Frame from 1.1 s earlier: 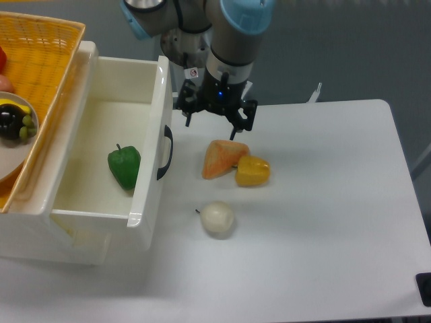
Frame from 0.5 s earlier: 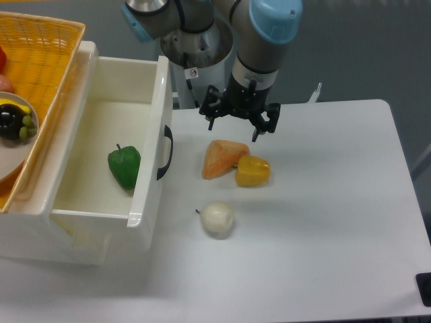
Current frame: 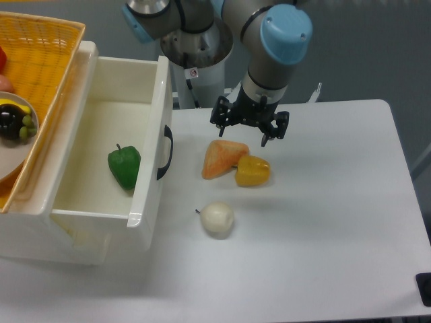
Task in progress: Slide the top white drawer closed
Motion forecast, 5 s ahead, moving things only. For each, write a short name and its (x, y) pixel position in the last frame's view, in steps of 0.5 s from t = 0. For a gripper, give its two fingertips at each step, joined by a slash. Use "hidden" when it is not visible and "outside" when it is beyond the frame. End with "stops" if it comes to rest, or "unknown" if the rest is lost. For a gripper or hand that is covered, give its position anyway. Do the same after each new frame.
white drawer with black handle: (113, 148) (113, 148) (113, 148) (113, 148) (113, 148) (111, 148) (99, 148) (85, 147) (72, 146) (64, 145) (59, 145)
green bell pepper: (125, 166) (125, 166) (125, 166) (125, 166) (124, 166) (122, 166) (112, 166) (98, 165) (84, 163) (77, 162) (73, 162)
gripper: (261, 143)/(222, 134) (255, 143)/(218, 134) (248, 151)/(212, 147) (236, 162)/(199, 159) (225, 165)/(189, 161) (220, 166)/(183, 161) (212, 167)/(175, 162) (195, 168)/(158, 162) (181, 168)/(143, 161) (169, 168)/(131, 160) (164, 167)/(126, 159)

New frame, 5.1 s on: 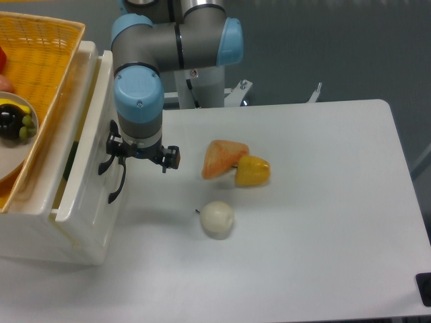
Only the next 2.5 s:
gripper: (164, 167)/(126, 159) (162, 167)/(124, 158) (158, 166)/(121, 157) (158, 166)/(120, 157) (179, 166)/(142, 159) (233, 164)/(195, 156)

